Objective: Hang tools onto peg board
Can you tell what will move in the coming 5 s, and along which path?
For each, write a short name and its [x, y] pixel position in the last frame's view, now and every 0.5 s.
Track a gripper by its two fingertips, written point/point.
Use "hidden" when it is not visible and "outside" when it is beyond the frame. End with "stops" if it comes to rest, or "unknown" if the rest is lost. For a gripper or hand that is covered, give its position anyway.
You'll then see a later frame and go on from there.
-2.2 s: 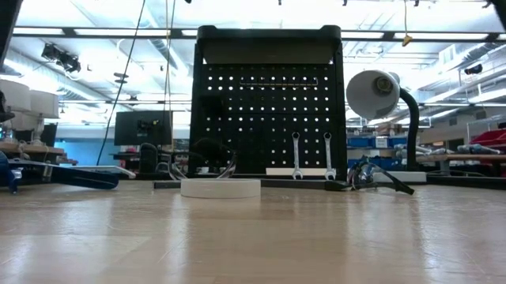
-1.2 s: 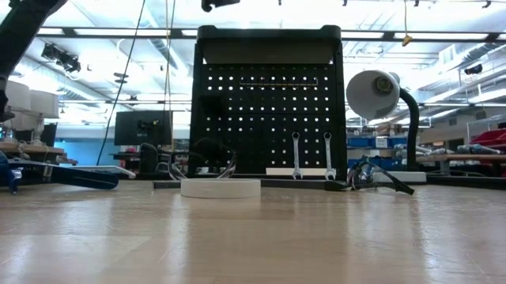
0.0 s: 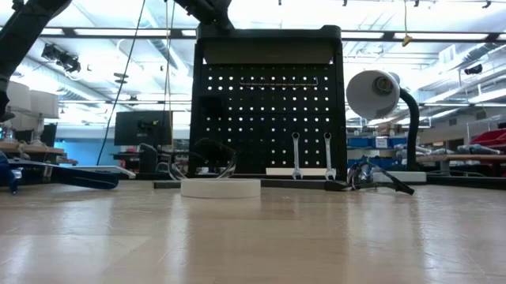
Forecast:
screwdriver with blue and clear handle: hidden hidden hidden hidden hidden hidden hidden hidden [241, 18] hidden [273, 35]
robot's left gripper: [233, 39]/[237, 36] [242, 19]/[247, 16] [250, 37]/[254, 34] [252, 44]/[256, 40] [250, 50]/[255, 46] [250, 52]/[252, 50] [253, 42]/[255, 40] [251, 33]/[253, 31] outside outside [278, 34]/[277, 26]

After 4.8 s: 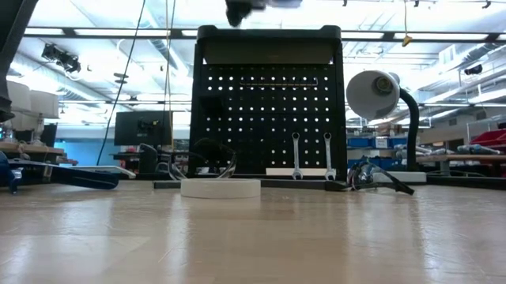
screwdriver with blue and clear handle: [267, 2] [281, 86] [295, 91] [299, 118] [300, 150] [301, 177] stops
robot's left gripper: [261, 0]/outside [284, 85]/[284, 79] [289, 99]/[286, 95] [316, 77]/[311, 69] [309, 70]/[313, 57] [263, 53]/[267, 46] [216, 33]/[222, 24] [205, 33]/[212, 25] [199, 40]/[206, 30] [191, 60]/[199, 51] [193, 58]/[200, 49]
robot's right gripper: outside [327, 12]/[328, 13] [326, 11]/[326, 11] [321, 12]/[322, 12] [320, 11]/[321, 12] [288, 1]/[288, 2] [255, 38]/[255, 39] [258, 62]/[259, 63] [249, 42]/[249, 46] [265, 83]/[266, 85] [273, 143]/[275, 144]

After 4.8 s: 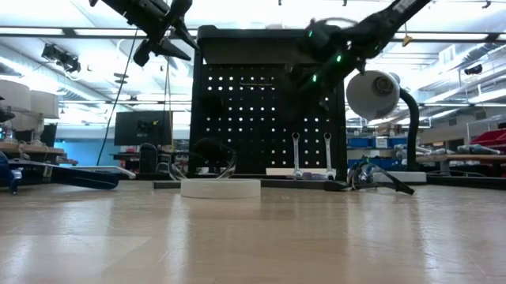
robot's left gripper: [192, 59]/[200, 50] [195, 58]/[202, 48] [202, 48]/[207, 38] [202, 58]/[205, 47] [205, 56]/[208, 44] [206, 53]/[208, 40] [207, 50]/[209, 37] [208, 48]/[210, 35] stops
robot's right gripper: [275, 122]/[277, 123] [262, 130]/[264, 131] [277, 144]/[280, 145] [277, 132]/[291, 133] [288, 152]/[302, 153] [291, 156]/[303, 157] [290, 156]/[301, 157] [288, 159]/[299, 160] [293, 150]/[304, 152] [310, 156]/[320, 157] [314, 160]/[327, 162]

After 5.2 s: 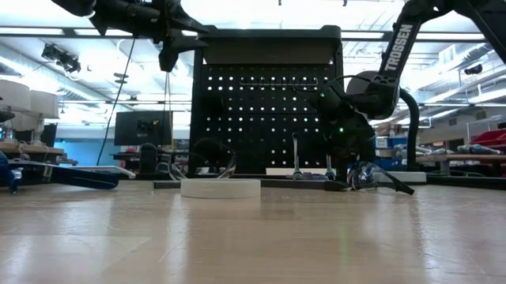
robot's right gripper: [317, 161]/[333, 163] [319, 166]/[336, 167] [324, 169]/[337, 170] [327, 171]/[330, 171] [327, 170]/[330, 170] [321, 168]/[324, 168] [320, 168]/[323, 168] [318, 162]/[322, 162] stops

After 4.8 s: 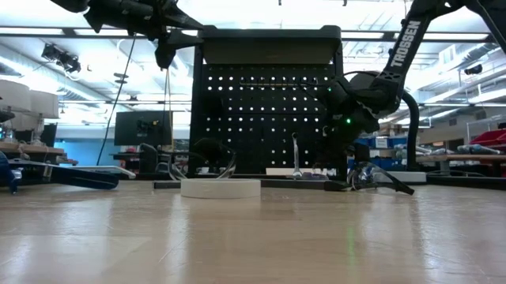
silver combination wrench: [323, 151] [323, 150] [323, 144] [321, 138] hidden [421, 189] stops
robot's right gripper: [316, 161]/[319, 162] [316, 159]/[319, 160] [319, 155]/[322, 157] [307, 156]/[310, 158] [338, 142]/[341, 144] [399, 153]/[412, 155] [307, 120]/[324, 130] [269, 134]/[281, 144] [259, 137]/[267, 140] [229, 108]/[235, 114] [263, 135]/[271, 137]

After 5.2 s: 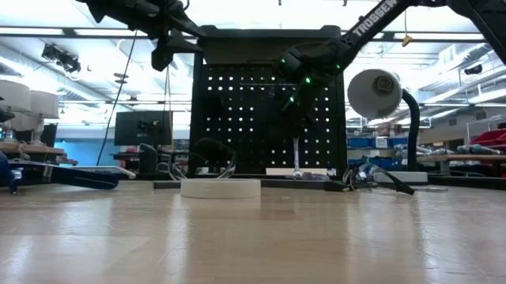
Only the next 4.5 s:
robot's right gripper: [267, 140]/[275, 142] [281, 149]/[290, 151] [291, 153]/[300, 153] [289, 160]/[298, 161] [291, 161]/[299, 162] [293, 162]/[296, 162] [294, 161]/[295, 161] [295, 155]/[295, 155] [293, 158]/[293, 158] [293, 156]/[298, 157]

